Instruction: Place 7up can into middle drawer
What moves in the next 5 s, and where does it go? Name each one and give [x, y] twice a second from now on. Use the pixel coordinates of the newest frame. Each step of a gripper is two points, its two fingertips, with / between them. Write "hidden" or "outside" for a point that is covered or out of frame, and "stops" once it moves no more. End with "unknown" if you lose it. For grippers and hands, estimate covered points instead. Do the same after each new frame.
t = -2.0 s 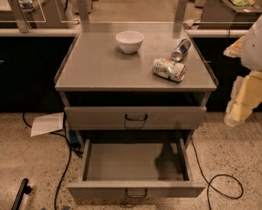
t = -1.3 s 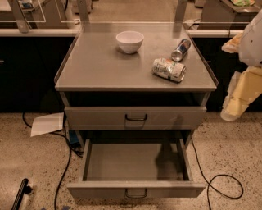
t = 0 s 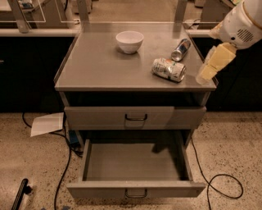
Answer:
robot gripper with yellow fingers: [201, 81]/[200, 76] [197, 80]/[197, 76] [193, 80]/[194, 76] [183, 79]/[184, 75] [172, 79]/[175, 73] [167, 81]/[171, 73] [161, 83]/[167, 72] [160, 84]/[166, 73] [161, 82]/[166, 72] [162, 79]/[166, 70] [161, 79]/[166, 70]

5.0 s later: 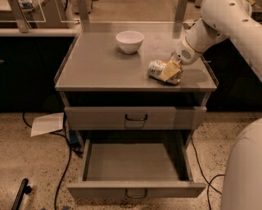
silver 7up can: [165, 72] [169, 72] [179, 79] [178, 93] [177, 106] [174, 119] [171, 130] [170, 133] [168, 142] [166, 149] [164, 154]
robot gripper with yellow fingers: [161, 79]/[166, 70] [165, 80]/[169, 71] [174, 88]/[177, 78] [173, 101]/[176, 90] [172, 114]/[175, 103] [170, 126]/[173, 116] [166, 137]/[169, 127] [166, 139]/[169, 130] [164, 147]/[167, 139] [162, 154]/[165, 146] [160, 158]/[164, 151]

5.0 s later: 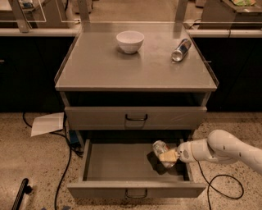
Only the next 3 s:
silver 7up can: [164, 154] [162, 157] [159, 160] [159, 162] [159, 164] [159, 166] [158, 168]
robot gripper with yellow fingers: [160, 158]/[164, 151] [158, 160]/[161, 154] [155, 162]/[158, 156] [155, 163]/[158, 158] [154, 164]/[159, 158] [152, 164]/[159, 158] [150, 165]/[159, 158]

